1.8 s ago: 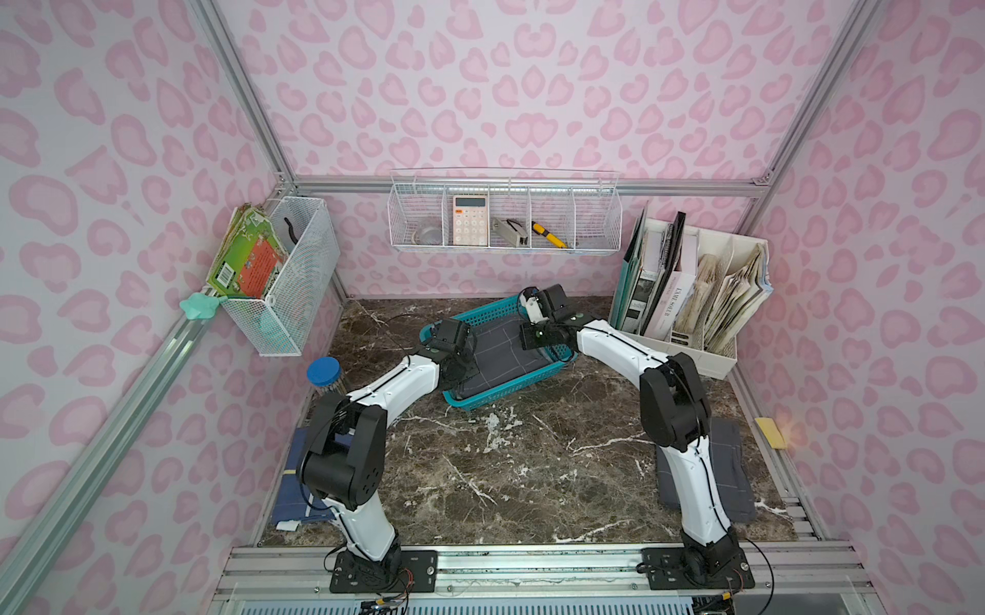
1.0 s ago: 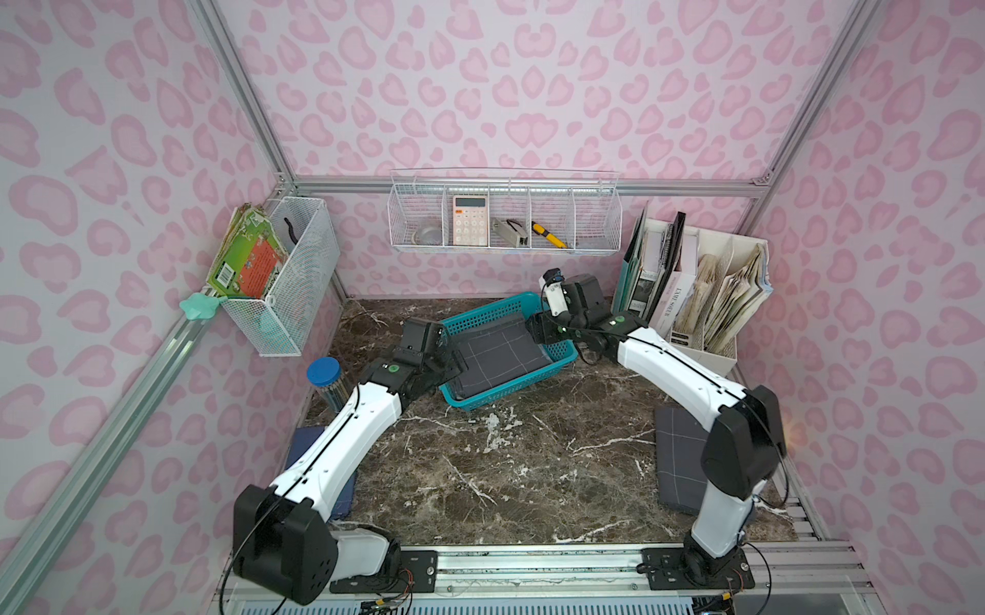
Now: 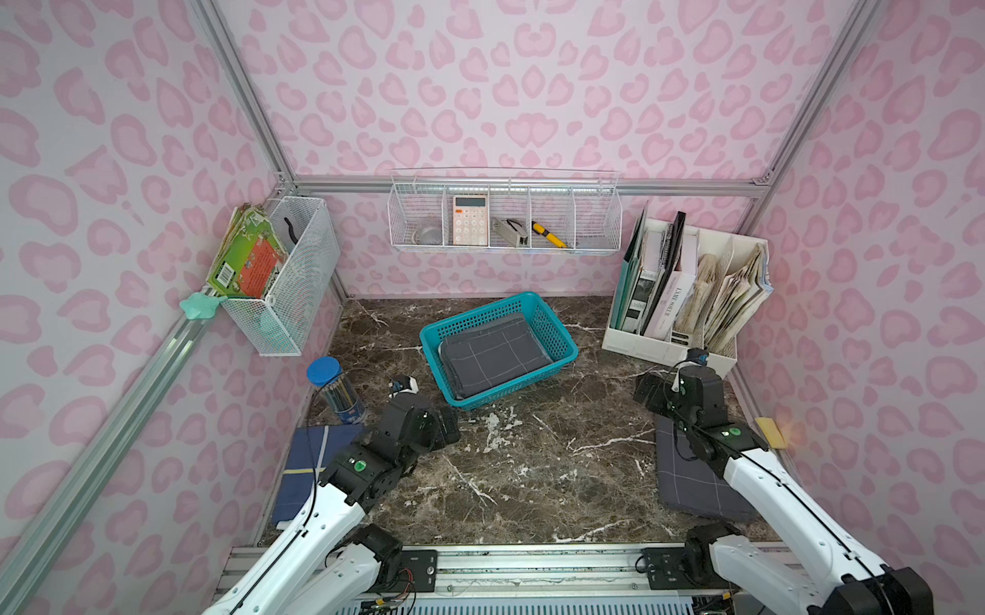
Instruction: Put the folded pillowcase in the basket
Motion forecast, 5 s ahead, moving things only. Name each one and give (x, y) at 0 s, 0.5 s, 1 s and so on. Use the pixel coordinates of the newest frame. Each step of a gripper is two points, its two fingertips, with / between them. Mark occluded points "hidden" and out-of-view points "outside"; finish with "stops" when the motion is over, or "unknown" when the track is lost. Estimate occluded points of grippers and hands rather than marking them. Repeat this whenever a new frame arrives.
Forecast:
dark grey checked pillowcase: (703, 464) (703, 464) (689, 460) (659, 447) (628, 441) (610, 441) (596, 444) (583, 447) (549, 445) stops
robot's left gripper: (416, 427)/(456, 415) (415, 431)/(455, 418) (417, 428)/(457, 415) (420, 426)/(460, 412) (421, 427)/(460, 413) (436, 427)/(474, 415) (448, 434)/(486, 427) (454, 437)/(492, 431) (472, 441)/(508, 438) (471, 438)/(506, 434) (471, 447)/(505, 443)
robot's right gripper: (638, 378)/(676, 392) (661, 405)/(690, 430) (632, 407)/(659, 426) (617, 405)/(649, 420) (589, 412)/(620, 419) (588, 415)/(621, 420) (553, 427)/(583, 426) (587, 430)/(620, 433) (547, 448)/(578, 447) (575, 436)/(605, 441) (570, 431)/(596, 436)

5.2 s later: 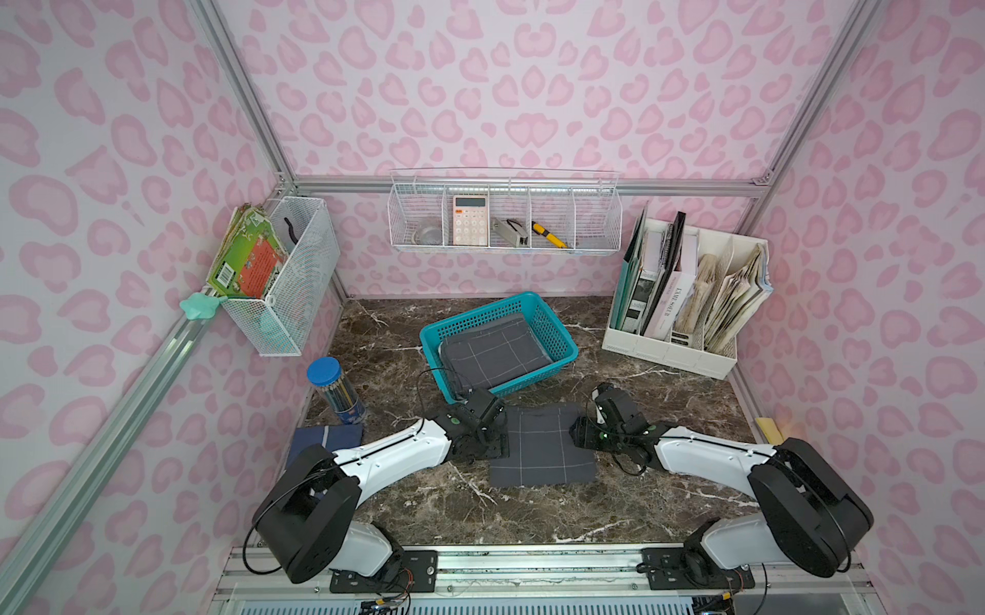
dark grey checked pillowcase: (542, 444) (541, 448) (540, 451) (540, 451) (537, 430) (525, 374) (510, 351) (499, 342) (498, 349) stops
robot's left gripper: (474, 450)/(506, 446) (483, 451)/(506, 448) (504, 451)/(509, 450) (503, 448)/(507, 448) (500, 436)/(504, 435) (484, 389)/(489, 388) (463, 350)/(467, 349) (460, 348)/(464, 347) (456, 359)/(462, 356) (439, 359)/(461, 347) (426, 404)/(463, 390)
robot's right gripper: (570, 432)/(594, 435) (570, 434)/(586, 437) (575, 442)/(577, 442) (578, 442)/(580, 442) (580, 424)/(581, 424) (567, 357)/(569, 357) (537, 312)/(540, 311) (526, 318)/(527, 318) (521, 331)/(523, 331) (516, 326)/(542, 323) (542, 356)/(574, 351)

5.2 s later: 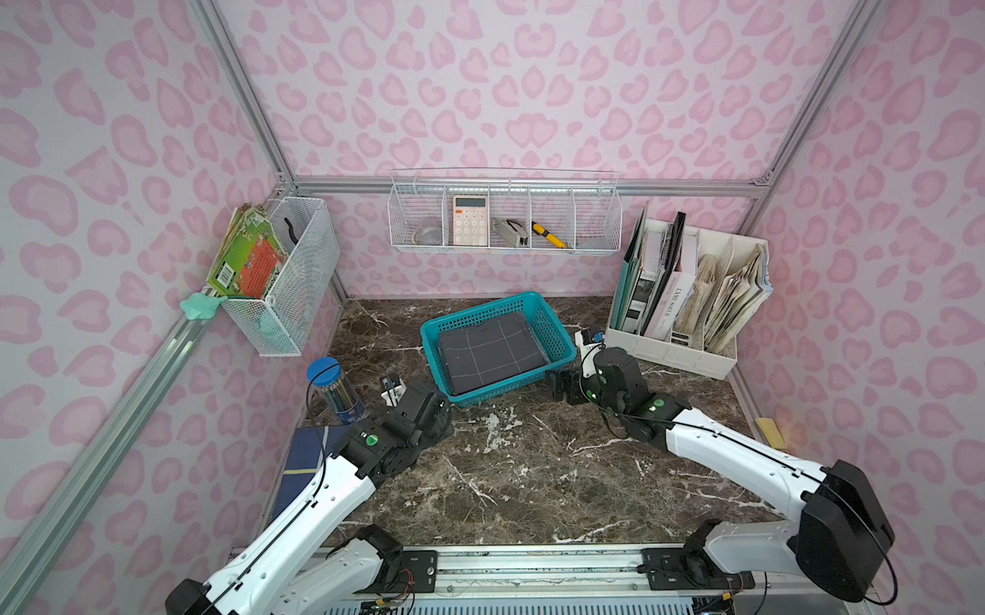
navy pillowcase with yellow stripe: (315, 474) (315, 474) (315, 474) (318, 474) (318, 474) (318, 473) (325, 471) (342, 466) (363, 473) (366, 476) (422, 478)
robot's left gripper: (400, 434)/(441, 415) (349, 463)/(384, 428) (341, 495)/(360, 452) (352, 497)/(365, 453) (353, 488)/(366, 444) (339, 504)/(345, 459) (359, 496)/(373, 453) (387, 483)/(412, 448) (370, 471)/(399, 435) (389, 486)/(419, 454) (451, 472)/(487, 452)
robot's right gripper: (546, 373)/(579, 368) (550, 387)/(586, 383) (561, 395)/(597, 391) (561, 395)/(598, 392) (562, 394)/(599, 390) (566, 393)/(603, 389) (574, 398)/(612, 396) (584, 395)/(622, 395) stops

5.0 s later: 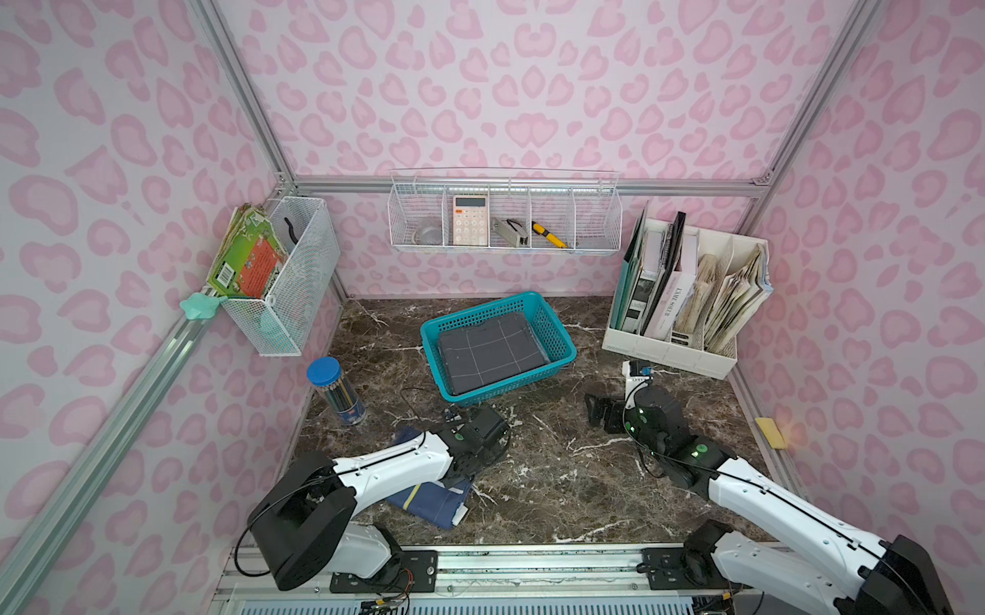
navy pillowcase with yellow stripe: (426, 478) (431, 480) (432, 480) (487, 462) (514, 450) (519, 447) (524, 445) (540, 443) (543, 444) (548, 444) (535, 408)
robot's left gripper: (455, 471)/(492, 452) (417, 457)/(455, 435) (418, 484)/(456, 463) (483, 467)/(521, 455) (504, 438)/(543, 429) (449, 450)/(490, 441) (445, 453)/(485, 443) (468, 449)/(504, 443) (496, 444)/(520, 440) (515, 448)/(518, 447) (501, 423)/(503, 423)
robot's right gripper: (586, 396)/(623, 396) (570, 409)/(605, 407) (559, 416)/(594, 412) (565, 413)/(601, 410) (564, 428)/(597, 427) (538, 440)/(564, 437) (552, 443)/(566, 442) (582, 435)/(588, 435) (581, 437)/(599, 439) (575, 436)/(577, 437) (565, 402)/(567, 402)

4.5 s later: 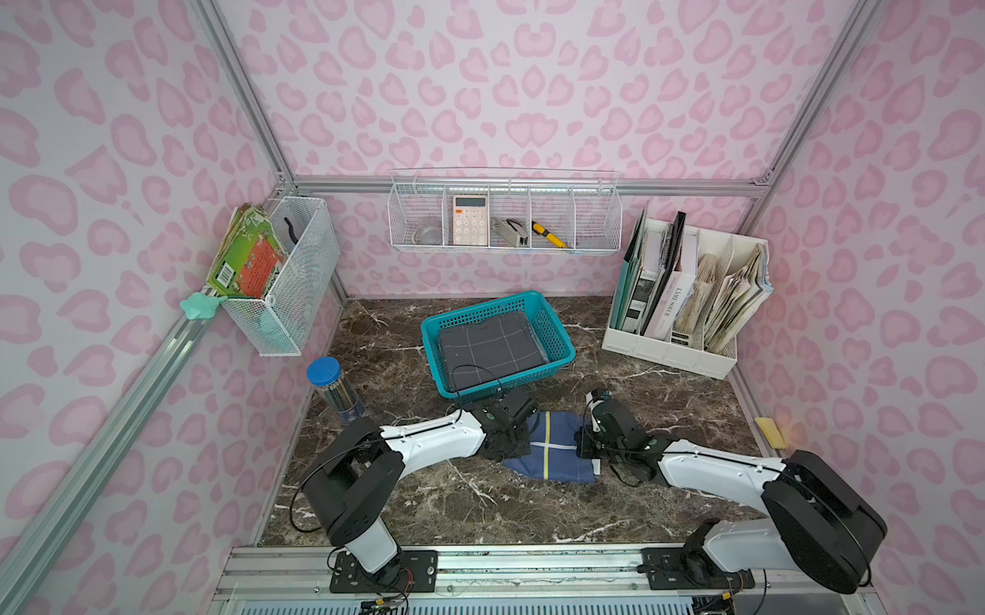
navy pillowcase with yellow stripe: (548, 444) (535, 408) (504, 355) (488, 339) (491, 349) (486, 351) (483, 350) stops
robot's left gripper: (515, 448)/(518, 447) (501, 423)/(503, 423) (467, 370)/(469, 369) (452, 355)/(454, 354) (449, 365)/(459, 360) (440, 363)/(463, 351) (450, 376)/(469, 363) (448, 365)/(468, 352) (452, 360)/(483, 347) (398, 391)/(439, 378) (357, 396)/(397, 378)
robot's right gripper: (575, 436)/(577, 437) (565, 402)/(567, 402) (533, 336)/(535, 336) (508, 320)/(509, 319) (503, 328)/(513, 326) (502, 321)/(525, 316) (499, 342)/(517, 339) (499, 348)/(518, 345) (531, 337)/(559, 332) (606, 356)/(648, 355) (657, 380)/(703, 387)

